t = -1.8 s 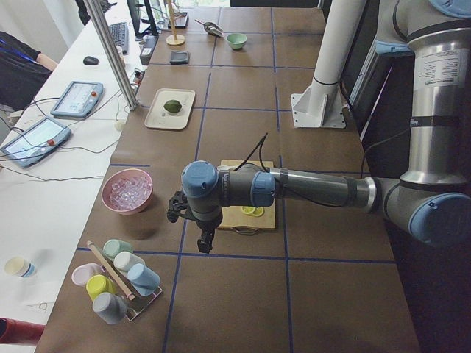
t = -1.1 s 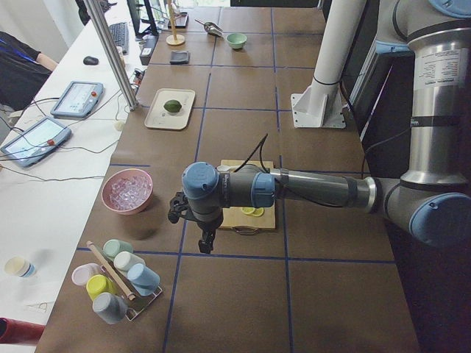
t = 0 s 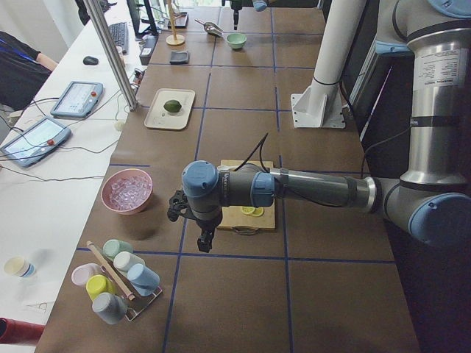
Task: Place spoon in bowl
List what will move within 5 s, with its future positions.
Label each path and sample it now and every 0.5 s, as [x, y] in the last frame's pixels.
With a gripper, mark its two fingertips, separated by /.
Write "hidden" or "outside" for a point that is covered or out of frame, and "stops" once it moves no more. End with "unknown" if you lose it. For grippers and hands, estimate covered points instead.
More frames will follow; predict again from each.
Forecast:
green bowl: [236, 41] [236, 41] [236, 41] [232, 49] [226, 60] [221, 71] [228, 90] [233, 103] stops
left gripper: [204, 252]/[207, 247] [204, 252]/[207, 247] [204, 252]/[207, 247] [204, 252]/[207, 247] [204, 252]/[207, 247] [204, 252]/[207, 247] [204, 252]/[207, 247] [203, 250]/[206, 245] [197, 244]/[200, 240] [191, 238]/[194, 234] [187, 232]/[190, 228]
right gripper: [235, 30]/[235, 28] [237, 36]/[237, 34] [236, 37]/[237, 35] [233, 45]/[234, 43] [229, 55]/[230, 53] [225, 65]/[226, 63] [232, 84]/[233, 82] [234, 91]/[235, 90] [225, 75]/[226, 73] [216, 59]/[217, 57] [210, 47]/[210, 45]

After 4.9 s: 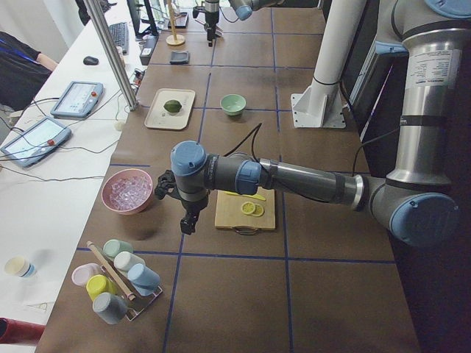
white spoon: hidden hidden hidden hidden hidden [234, 168] [234, 168] [234, 168] [234, 162] [235, 152] [235, 141]
left gripper: [187, 234]/[190, 230] [187, 227]/[191, 223] [189, 219]/[192, 215] [207, 202]/[210, 199] [225, 186]/[227, 182] [238, 174]/[239, 170] [234, 175]/[235, 170] [234, 174]/[235, 170] [235, 167]/[235, 164] [235, 156]/[235, 153] [235, 144]/[235, 142]

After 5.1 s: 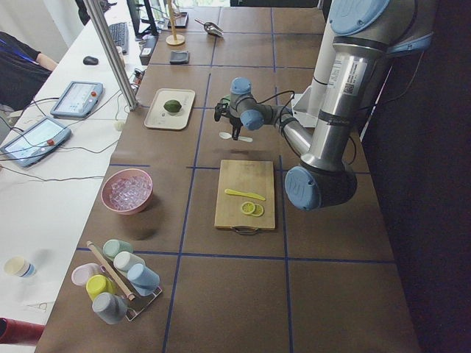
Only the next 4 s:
white spoon: [235, 138] [237, 126] [238, 114] [239, 105] stops
left gripper: [235, 140]/[235, 138] [235, 126]/[236, 124] [236, 112]/[236, 109] [234, 104]/[234, 101] [224, 117]/[224, 113] [214, 138]/[214, 134] [204, 179]/[204, 175] [201, 216]/[203, 212] [216, 243]/[217, 239]

